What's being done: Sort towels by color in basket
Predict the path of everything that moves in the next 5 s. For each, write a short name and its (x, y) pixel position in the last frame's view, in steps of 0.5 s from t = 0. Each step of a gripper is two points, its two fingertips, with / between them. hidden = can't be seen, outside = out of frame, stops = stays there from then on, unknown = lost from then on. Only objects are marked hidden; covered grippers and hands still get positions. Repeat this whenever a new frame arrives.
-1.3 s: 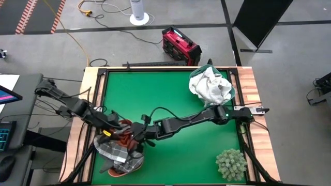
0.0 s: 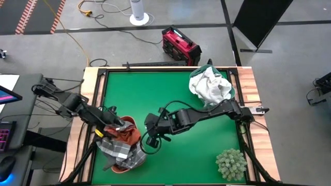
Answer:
dark gray towel: (110, 160) (107, 159) (103, 158) (100, 157) (100, 157) (100, 156) (101, 155) (102, 153) (102, 156) (104, 156) (106, 155)
robot's left gripper: (122, 127)/(117, 138) (115, 118)/(112, 129) (105, 127)/(101, 137) (97, 144)/(88, 154) (99, 153)/(90, 159) (104, 146)/(96, 153) (102, 151)/(101, 152) (106, 146)/(106, 146) (118, 148)/(118, 148) (110, 150)/(108, 151) (110, 150)/(100, 156)
robot's right gripper: (147, 130)/(149, 126) (140, 158)/(141, 155) (145, 154)/(146, 152) (150, 139)/(151, 137) (156, 125)/(157, 123) (152, 126)/(153, 125) (150, 126)/(152, 125) (144, 127)/(146, 126) (140, 130)/(142, 129) stops

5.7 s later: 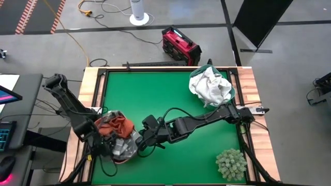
terracotta basket: (113, 139) (113, 141) (117, 138) (122, 134) (123, 133) (124, 133) (124, 135) stops
rust orange towel: (116, 127) (117, 129) (119, 125) (121, 122) (122, 120) (122, 119) (124, 121) (125, 123) (126, 122) (127, 119) (127, 119)
gray plaid towel: (123, 143) (122, 145) (125, 141) (127, 137) (129, 135) (131, 135) (130, 137) (129, 139) (128, 139) (126, 137) (125, 137)
dark gray towel: (108, 148) (108, 150) (113, 148) (119, 146) (123, 146) (124, 146) (126, 148) (127, 150) stops
robot's left gripper: (109, 152)/(108, 153) (109, 155)/(107, 156) (112, 156)/(111, 156) (124, 146)/(124, 146) (126, 144)/(126, 144) (126, 144)/(126, 144) (129, 139)/(129, 139) (136, 142)/(135, 143) (139, 139)/(135, 149) (132, 137)/(128, 148) (136, 136)/(133, 146)
robot's right gripper: (139, 133)/(141, 131) (133, 144)/(134, 143) (137, 145)/(138, 143) (137, 144)/(138, 143) (141, 141)/(142, 140) (143, 125)/(147, 120) (140, 142)/(144, 136) (140, 145)/(144, 139) (141, 142)/(145, 136) stops

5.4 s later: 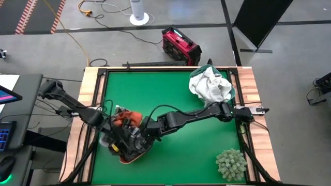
robot's left gripper: (134, 137)/(130, 146) (129, 131)/(124, 142) (121, 141)/(113, 151) (128, 135)/(121, 146) (129, 135)/(121, 146) (129, 134)/(121, 145) (126, 131)/(117, 143) (125, 137)/(113, 150) (121, 137)/(107, 151) (120, 146)/(105, 157) (122, 144)/(111, 151)
robot's right gripper: (145, 140)/(150, 134) (145, 139)/(150, 133) (147, 139)/(151, 133) (140, 132)/(144, 125) (128, 120)/(131, 112) (124, 123)/(125, 122) (123, 129)/(123, 128) (126, 126)/(126, 125) (129, 125)/(129, 125) (133, 120)/(133, 119) (138, 118)/(140, 111)

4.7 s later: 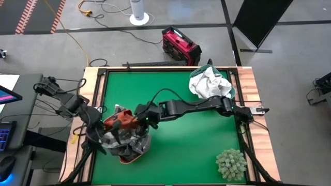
rust orange towel: (122, 120) (129, 121) stops
robot's left gripper: (118, 147)/(104, 156) (130, 141)/(120, 147) (140, 144)/(130, 150) (145, 140)/(136, 147) (139, 149)/(128, 155) (136, 152)/(125, 157) (137, 151)/(125, 156) (138, 151)/(126, 156) (137, 151)/(126, 155) (135, 153)/(125, 157) (131, 154)/(131, 154)
robot's right gripper: (135, 122)/(136, 119) (138, 116)/(139, 107) (137, 122)/(134, 116) (134, 125)/(132, 119) (133, 117)/(131, 111) (131, 129)/(129, 125) (131, 132)/(128, 128) (130, 132)/(127, 129) (129, 131)/(129, 130) (128, 118)/(128, 118) (126, 111)/(126, 110)

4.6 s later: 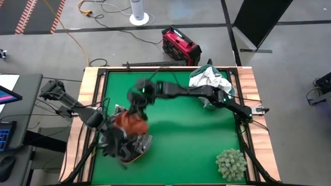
rust orange towel: (130, 122) (131, 121) (132, 121) (133, 121) (133, 121) (132, 122) (131, 124) (126, 130) (127, 127) (131, 130) (132, 132)
gray plaid towel: (126, 139) (126, 139) (126, 139) (126, 139) (126, 140) (125, 140) (125, 140) (126, 141) (127, 141) (129, 143) (130, 145)
dark gray towel: (124, 152) (123, 152) (123, 153) (123, 153) (123, 153) (123, 153) (123, 153) (123, 153) (123, 154) (125, 157) (127, 159)
robot's left gripper: (133, 155)/(125, 158) (130, 155)/(129, 155) (124, 142)/(122, 144) (122, 132)/(122, 139) (129, 115)/(130, 125) (133, 117)/(135, 126) (130, 121)/(130, 121) (119, 137)/(119, 137) (126, 133)/(126, 134) (128, 134)/(129, 141) (127, 130)/(127, 138)
robot's right gripper: (126, 115)/(126, 115) (126, 111)/(126, 111) (126, 125)/(126, 123) (133, 129)/(131, 122) (146, 117)/(147, 108) stops

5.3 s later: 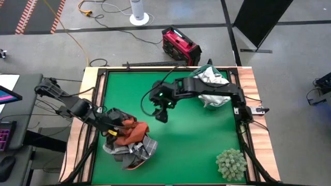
rust orange towel: (131, 132) (131, 132) (131, 132) (131, 132) (130, 135) (128, 136) (125, 142) (122, 142) (121, 141) stops
dark gray towel: (127, 159) (127, 159) (127, 159) (127, 159) (128, 161) (125, 161) (122, 161) stops
robot's left gripper: (124, 128)/(125, 136) (126, 122)/(128, 129) (129, 119)/(130, 126) (125, 117)/(128, 125) (133, 135)/(133, 142) (131, 135)/(130, 143) (123, 140)/(122, 147) (123, 141)/(122, 148) (120, 137)/(119, 145) (119, 134)/(118, 141) (118, 127)/(116, 134)
robot's right gripper: (152, 115)/(153, 106) (158, 109)/(160, 100) (154, 108)/(157, 98) (156, 117)/(158, 107) (156, 116)/(158, 106) (156, 115)/(158, 106) (155, 114)/(157, 104) (153, 113)/(155, 103) (150, 121)/(151, 111) (148, 127)/(149, 117) (145, 131)/(144, 121)

